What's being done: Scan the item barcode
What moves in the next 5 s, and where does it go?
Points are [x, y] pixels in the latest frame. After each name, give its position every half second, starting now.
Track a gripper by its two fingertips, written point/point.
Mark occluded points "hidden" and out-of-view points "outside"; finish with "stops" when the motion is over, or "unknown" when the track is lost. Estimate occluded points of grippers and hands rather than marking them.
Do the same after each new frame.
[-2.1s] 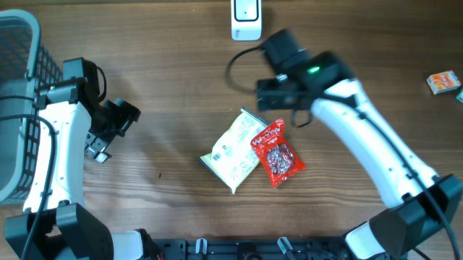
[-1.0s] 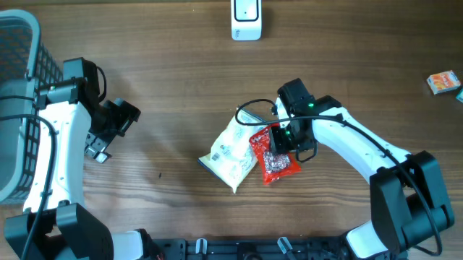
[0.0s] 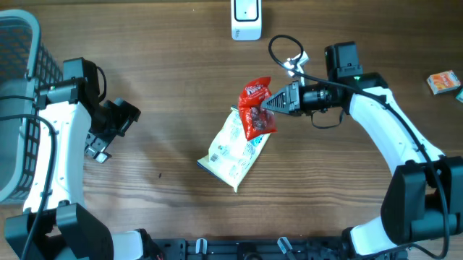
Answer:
red snack packet: [256, 108] [272, 146] [273, 147] [273, 148] [273, 148] [273, 148] [274, 149] [279, 150] [289, 152] stops
robot's left gripper: [112, 154]/[135, 123] [112, 154]/[135, 123] [112, 154]/[135, 123] [139, 139]/[162, 110] [202, 137]/[236, 127] [238, 143]/[269, 135] [246, 142]/[270, 138] [260, 141]/[285, 139] [272, 137]/[272, 137] [259, 125]/[259, 125] [203, 117]/[203, 117]
robot's right gripper: [264, 105]/[264, 105] [268, 141]/[283, 146] [283, 110]/[317, 116] [344, 91]/[382, 106] [339, 91]/[376, 106] [337, 90]/[373, 105] [337, 90]/[373, 105] [337, 90]/[373, 105] [337, 90]/[373, 105] [337, 89]/[373, 104] [338, 81]/[373, 96]

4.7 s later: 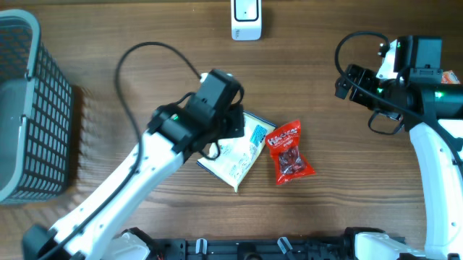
red snack packet: [289, 152] [289, 152] [289, 152] [293, 154] [296, 156] [281, 152] [235, 132] [206, 113] hidden [231, 155] [231, 155]
robot's left gripper: [235, 121]/[235, 121] [198, 118]/[198, 118] [250, 137]/[282, 132] [274, 145]/[303, 143] [282, 151]/[306, 149] [291, 150]/[292, 150] [229, 117]/[229, 116] [216, 133]/[217, 133] [234, 145]/[251, 144] [162, 116]/[200, 95] [114, 129]/[146, 97]
robot's right gripper: [338, 82]/[373, 97] [338, 81]/[373, 96] [338, 83]/[373, 98] [337, 85]/[373, 100] [338, 102]/[375, 118] [335, 127]/[366, 146] [335, 123]/[366, 142] [335, 123]/[366, 142] [334, 122]/[366, 141] [312, 114]/[338, 130] [233, 129]/[258, 128]

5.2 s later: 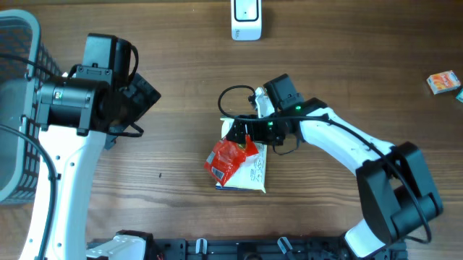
red snack packet: [231, 155] [230, 155] [226, 157] [227, 152] [245, 114] [263, 77] [267, 67] [271, 64] hidden [248, 8] [328, 18]
robot's right gripper: [228, 137]/[254, 139] [234, 146]/[255, 150] [223, 148]/[248, 149] [228, 147]/[231, 147] [260, 96]/[260, 96] [277, 64]/[277, 64] [278, 54]/[278, 54] [286, 49]/[286, 49] outside [233, 11]/[233, 11] outside

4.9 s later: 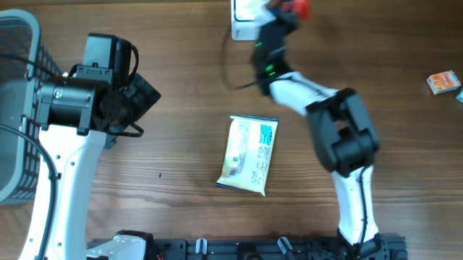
red snack packet: [295, 6] [458, 64] [457, 81] [455, 99] [454, 113] stops
white and blue pouch: [248, 154] [248, 154] [248, 154] [248, 154] [248, 154] [248, 154] [249, 154] [254, 157] [256, 163] [258, 169] [259, 174]
robot's right gripper: outside outside [446, 70]/outside [346, 58]/[370, 48] [294, 77]/[329, 80] [265, 136]/[270, 137] [251, 160]/[251, 160] [286, 147]/[286, 147] [250, 169]/[250, 169] [270, 176]/[270, 176] [275, 172]/[283, 171]

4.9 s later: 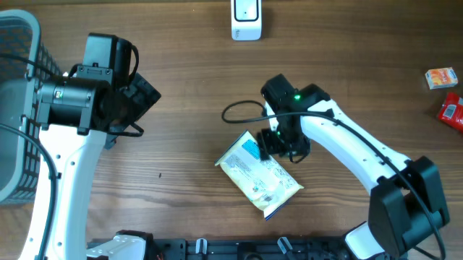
white and blue pouch: [259, 174] [259, 174] [259, 174] [265, 183] [267, 186] [263, 176] [261, 170] [270, 173] [277, 176] [284, 179] [290, 181]
robot's left gripper: [114, 129]/[146, 97] [114, 129]/[146, 97] [116, 129]/[149, 98] [119, 134]/[151, 104] [154, 154]/[188, 134] [158, 159]/[192, 140] [192, 144]/[226, 134] [234, 156]/[255, 156] [233, 154]/[241, 154] [239, 162]/[262, 163] [248, 168]/[275, 169]
robot's right gripper: [264, 160]/[284, 157] [285, 199]/[286, 198] [276, 192]/[278, 192] [281, 213]/[281, 213] [262, 187]/[270, 187] [259, 173]/[265, 174] [262, 114]/[293, 117] [272, 108]/[300, 113] [273, 109]/[302, 114] [274, 112]/[303, 115] [281, 149]/[312, 155]

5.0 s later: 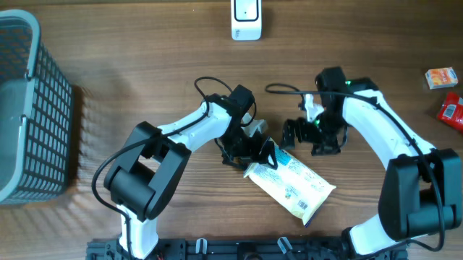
white and blue pouch: [290, 181] [301, 184] [258, 148] [229, 121] [242, 128] [243, 130] [234, 138] [228, 143] [233, 140] [242, 136] [242, 136]
robot's left gripper: [248, 168]/[275, 169] [263, 180]/[266, 180] [223, 142]/[223, 142] [191, 118]/[191, 118] [201, 145]/[207, 142] [201, 143]/[204, 141] [193, 131]/[193, 131] [171, 111]/[191, 103] [208, 152]/[208, 152] [217, 136]/[218, 135] [205, 140]/[208, 138]
robot's right gripper: [281, 149]/[312, 155] [287, 160]/[319, 168] [295, 143]/[325, 154] [273, 133]/[301, 140] [264, 118]/[291, 124] [262, 101]/[279, 104] [271, 146]/[277, 148] [250, 112]/[272, 116] [250, 103]/[273, 110] [243, 124]/[271, 130] [248, 116]/[272, 125]

